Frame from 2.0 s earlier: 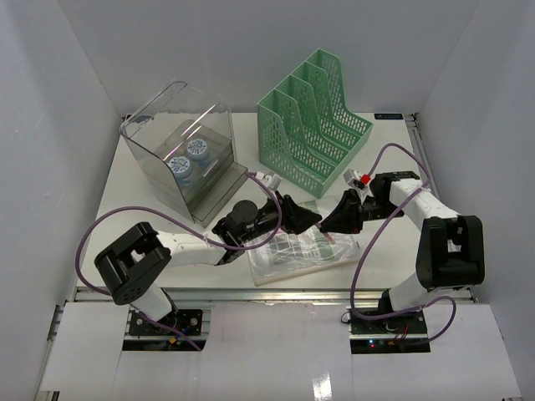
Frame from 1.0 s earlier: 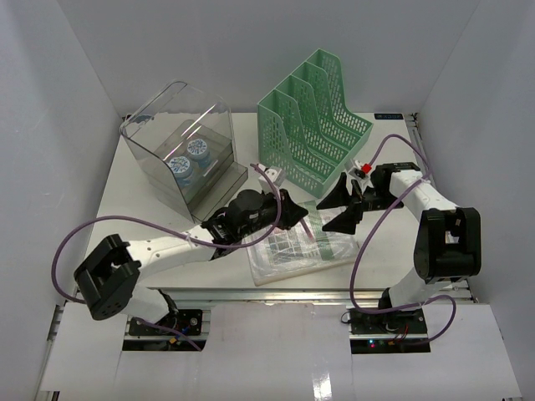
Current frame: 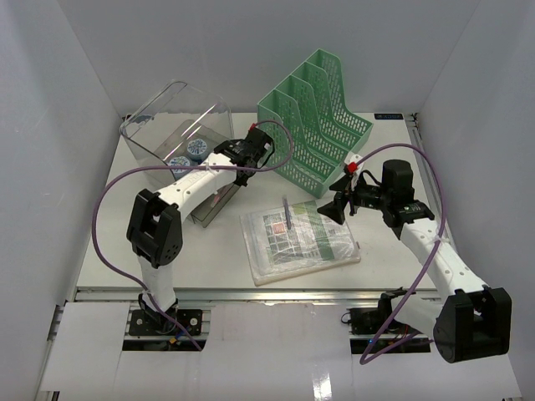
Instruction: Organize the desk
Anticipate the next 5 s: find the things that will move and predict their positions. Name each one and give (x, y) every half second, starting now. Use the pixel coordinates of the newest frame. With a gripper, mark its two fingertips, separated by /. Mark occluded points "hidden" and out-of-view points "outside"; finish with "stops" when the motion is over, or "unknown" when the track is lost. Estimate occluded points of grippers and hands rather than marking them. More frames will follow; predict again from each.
purple pen: (287, 213) (287, 213) (287, 213) (287, 213) (277, 216) (258, 229) (248, 242) (244, 246) (243, 243) hidden hidden
robot's left gripper: (226, 177)/(229, 179) (214, 180)/(224, 186) (239, 189)/(255, 193) (282, 214)/(298, 212) (287, 204)/(298, 203) (282, 209)/(294, 209) (232, 248)/(249, 234) (232, 260)/(249, 240) (241, 249)/(248, 241) (242, 247)/(243, 246) (238, 213)/(240, 214)
robot's right gripper: (317, 209)/(328, 188) (320, 210)/(332, 187) (318, 219)/(329, 192) (329, 205)/(342, 189) (332, 201)/(347, 187) stops

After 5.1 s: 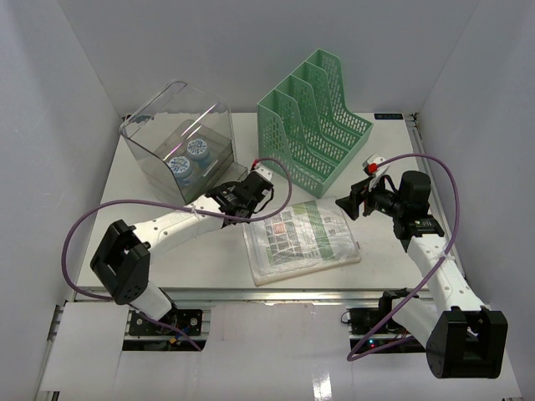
clear organizer drawer: (216, 191) (216, 191) (216, 191) (216, 191) (214, 191) (207, 186) (204, 184) stops
robot's left gripper: (236, 209)/(237, 210) (217, 180)/(218, 181) (214, 178)/(225, 188) (227, 179)/(241, 185) (237, 212)/(243, 213) (214, 196)/(234, 201) (212, 193)/(233, 200) (226, 188)/(250, 196) (230, 222)/(251, 223) (224, 236)/(241, 232) (227, 250)/(242, 241)
robot's right gripper: (336, 200)/(351, 186) (337, 200)/(351, 186) (337, 200)/(352, 186) (332, 210)/(345, 192) (331, 220)/(338, 201) (331, 221)/(337, 203) (331, 222)/(337, 203) (330, 242)/(333, 213) (319, 282)/(307, 254) (313, 272)/(306, 251) (307, 264)/(307, 264)

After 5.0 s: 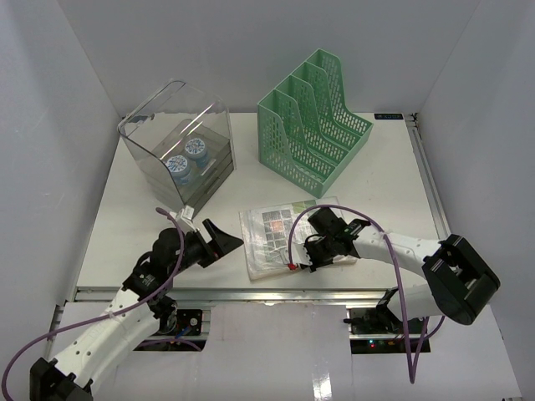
plastic pouch of documents: (297, 237) (293, 241) (293, 245) (291, 241) (290, 237) (291, 230) (291, 223) (291, 221) (288, 220) (292, 226) (309, 170)
robot's left gripper: (227, 251)/(242, 241) (234, 259)/(248, 245) (240, 256)/(254, 240) (252, 243)/(255, 238) (257, 231)/(257, 231) (260, 218)/(260, 218) (263, 211)/(263, 211) (262, 211)/(262, 211) (262, 211)/(262, 211) (256, 211)/(263, 192) (241, 171)/(254, 164)
robot's right gripper: (307, 264)/(307, 264) (304, 260)/(304, 259) (302, 261)/(302, 261) (299, 257)/(299, 256) (301, 263)/(294, 235) (281, 247)/(283, 216) (274, 251)/(280, 221) (277, 240)/(283, 221) (275, 236)/(277, 229) (276, 231)/(276, 231) (315, 175)/(315, 174)

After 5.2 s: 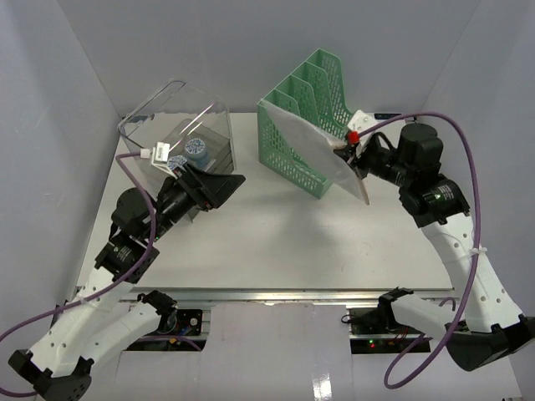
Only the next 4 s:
plastic pouch of documents: (315, 150) (313, 129) (303, 120) (306, 120) (310, 117) (311, 121) (311, 128) stops
robot's left gripper: (231, 178)/(244, 176) (220, 225)/(232, 226) (218, 236)/(229, 238) (219, 237)/(229, 239) (220, 237)/(230, 238) (222, 237)/(233, 238) (227, 233)/(240, 239) (236, 225)/(250, 235) (231, 224)/(245, 238)
robot's right gripper: (333, 150)/(334, 149) (330, 121)/(331, 120) (316, 115)/(316, 114) (326, 122)/(326, 122) (329, 116)/(329, 116) (322, 144)/(334, 126) (348, 149)/(372, 130) (357, 199)/(383, 186) (363, 200)/(390, 191)

